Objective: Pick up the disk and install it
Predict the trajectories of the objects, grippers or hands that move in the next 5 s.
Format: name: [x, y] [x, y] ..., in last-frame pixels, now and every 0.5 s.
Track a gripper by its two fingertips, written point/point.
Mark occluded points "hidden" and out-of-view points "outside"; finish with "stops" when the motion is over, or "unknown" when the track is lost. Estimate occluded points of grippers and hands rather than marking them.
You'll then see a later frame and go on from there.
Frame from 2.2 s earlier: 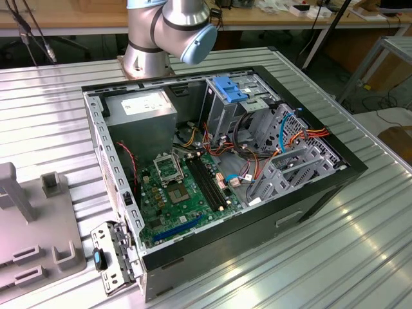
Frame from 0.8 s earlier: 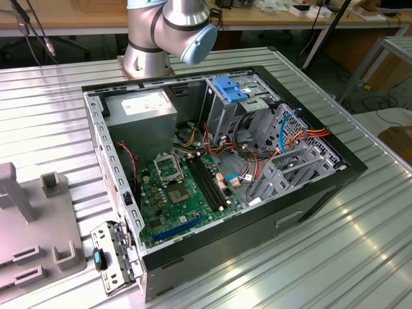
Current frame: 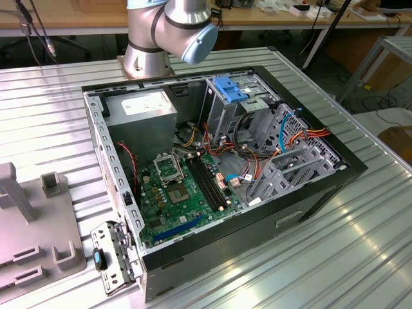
hard disk in blue caddy: hidden hidden hidden [0, 35] [0, 35] [0, 34] [0, 34] [2, 34] [3, 33] [5, 33] [11, 33]

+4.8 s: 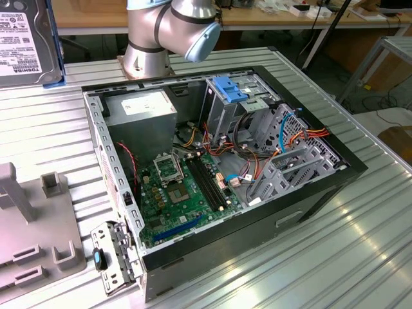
hard disk in blue caddy: [10, 33] [14, 32] [19, 32] [26, 32] [36, 32] [49, 31] [60, 31] [69, 31] [78, 30] [90, 30] [108, 30]

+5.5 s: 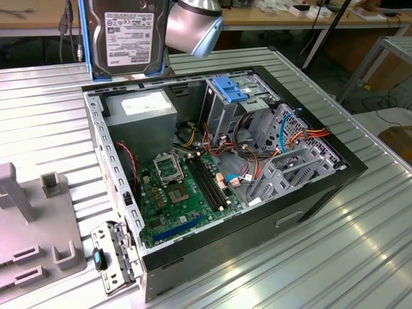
hard disk in blue caddy: [126, 29] [149, 29] [161, 29] [166, 30] [168, 31] [172, 35] [181, 42] [192, 48] [205, 50] [210, 53] [212, 55]
gripper: outside outside outside outside outside outside/[162, 4] [164, 8]/[173, 19] [176, 11]/[185, 22] [189, 14]/[199, 25] [196, 20]/[206, 31] [196, 20]/[207, 32]

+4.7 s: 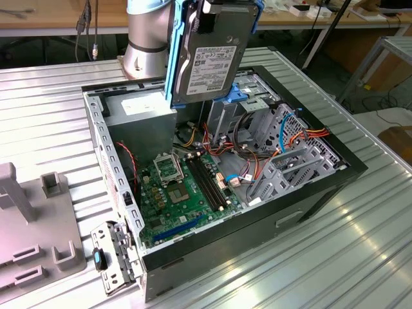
hard disk in blue caddy: [212, 55] [212, 55] [213, 56] [215, 59] [218, 62] [220, 66] [226, 66] [233, 67] [239, 68] [242, 70] [246, 73]
gripper: [196, 20]/[206, 31] [196, 20]/[207, 32] [196, 21]/[207, 32] [199, 23]/[209, 35] [202, 28]/[213, 40] [206, 32]/[218, 45] [212, 34]/[224, 46] [222, 35]/[233, 47] [228, 37]/[240, 49] [234, 42]/[246, 55] [235, 42]/[247, 55]

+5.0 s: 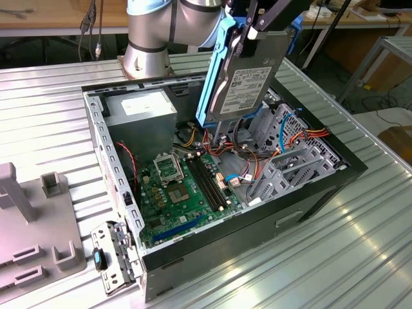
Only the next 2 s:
hard disk in blue caddy: [246, 73] [246, 73] [246, 73] [250, 73] [259, 72]
gripper: [235, 42]/[247, 55] [236, 42]/[248, 55] [236, 42]/[248, 55] [236, 42]/[248, 55] [249, 43]/[261, 55]

